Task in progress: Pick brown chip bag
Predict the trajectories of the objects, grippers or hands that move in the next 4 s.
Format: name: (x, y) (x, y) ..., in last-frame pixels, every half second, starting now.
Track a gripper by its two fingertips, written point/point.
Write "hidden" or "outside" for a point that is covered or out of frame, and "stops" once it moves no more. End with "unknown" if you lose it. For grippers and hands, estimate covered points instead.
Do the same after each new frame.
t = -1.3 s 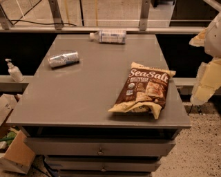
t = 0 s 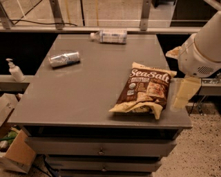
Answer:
brown chip bag: (145, 91) (141, 88) (137, 86) (136, 85) (134, 84) (140, 81) (143, 77) (146, 73) (150, 63)
robot gripper: (167, 55)/(175, 109) (156, 62)/(161, 109) (144, 70)/(148, 110) (143, 76)/(145, 101) (143, 82)/(142, 93) (144, 76)/(143, 85) (146, 71)/(145, 79) (149, 65)/(148, 73) (154, 54)/(153, 61)

